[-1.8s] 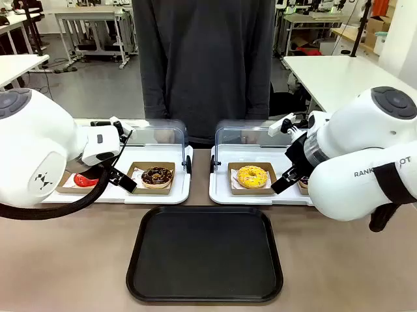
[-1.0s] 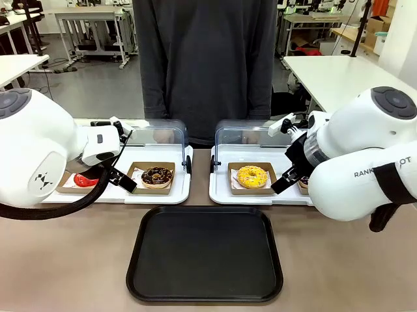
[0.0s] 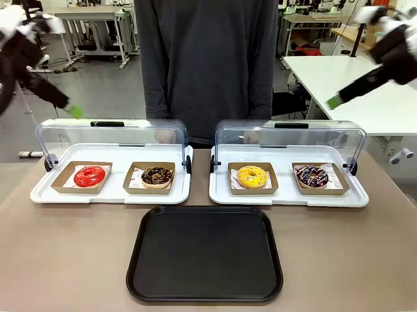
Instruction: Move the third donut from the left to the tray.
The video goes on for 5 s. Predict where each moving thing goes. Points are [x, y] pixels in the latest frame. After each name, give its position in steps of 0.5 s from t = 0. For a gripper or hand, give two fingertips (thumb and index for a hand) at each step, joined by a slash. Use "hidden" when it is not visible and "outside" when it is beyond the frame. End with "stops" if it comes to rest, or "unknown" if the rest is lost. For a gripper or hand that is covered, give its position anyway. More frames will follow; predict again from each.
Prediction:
hand on the right: [246, 141]/[250, 149] [246, 141]/[250, 149] [246, 141]/[250, 149] [245, 141]/[250, 149] [245, 141]/[250, 149] [245, 141]/[250, 149] [246, 141]/[250, 149] [246, 141]/[251, 149] [247, 141]/[251, 149] [247, 141]/[251, 149] [242, 120]/[249, 131]
robot's left gripper: [78, 123]/[66, 113] outside outside outside stops
robot's right gripper: [357, 95]/[337, 104] [416, 109]/[406, 116] outside outside stops

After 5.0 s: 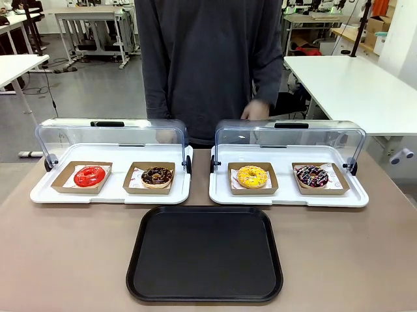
hand on the left: [173, 141]/[168, 149] [163, 141]/[158, 149] [153, 141]/[149, 149] [148, 141]/[143, 149] [156, 141]/[151, 149] [168, 141]/[163, 149] stops
hand on the right: [242, 120]/[249, 131] [243, 116]/[250, 129] [245, 113]/[250, 127] stops
robot's right gripper: outside outside outside outside outside [388, 90]/[380, 104] [327, 118]/[324, 144] [304, 146]/[305, 175] [310, 141]/[311, 169] [291, 154]/[293, 181] [279, 164]/[283, 189]

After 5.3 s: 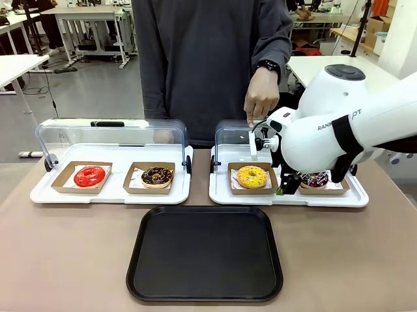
yellow sprinkled donut in cardboard box: [253, 178] [253, 178] [253, 178] [253, 178] [252, 178] [251, 177] [253, 175] [253, 166] [254, 153] [245, 170] [226, 196]
hand on the right: [246, 111]/[251, 127] [246, 111]/[251, 127] [245, 111]/[251, 127] [245, 111]/[251, 127] [245, 111]/[251, 127] [245, 111]/[251, 127] [245, 111]/[251, 127] [238, 127]/[244, 136] [252, 140]/[257, 149] [251, 141]/[255, 149] [247, 141]/[251, 149]
robot's right gripper: [275, 167]/[279, 193] [273, 172]/[277, 197] [272, 170]/[276, 195] [270, 173]/[273, 197] [270, 187]/[271, 191] [270, 186]/[271, 193] [271, 190]/[271, 191] [271, 181]/[271, 181] [275, 170]/[275, 170] [268, 189]/[268, 190] [248, 217]/[248, 218]

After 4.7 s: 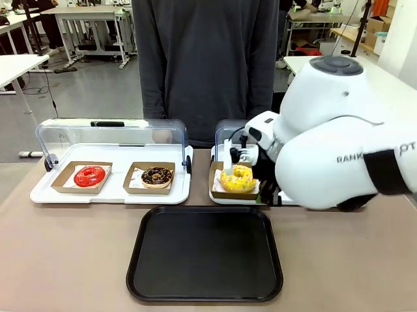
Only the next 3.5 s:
yellow sprinkled donut in cardboard box: [238, 180] [218, 207] [207, 223] [203, 230] stops
robot's right gripper: [260, 200]/[260, 200] [239, 228]/[239, 229] [225, 248]/[225, 249] [223, 256]/[223, 257] [224, 248]/[224, 259] [227, 219]/[225, 248] [235, 211]/[235, 247] [234, 212]/[234, 247]

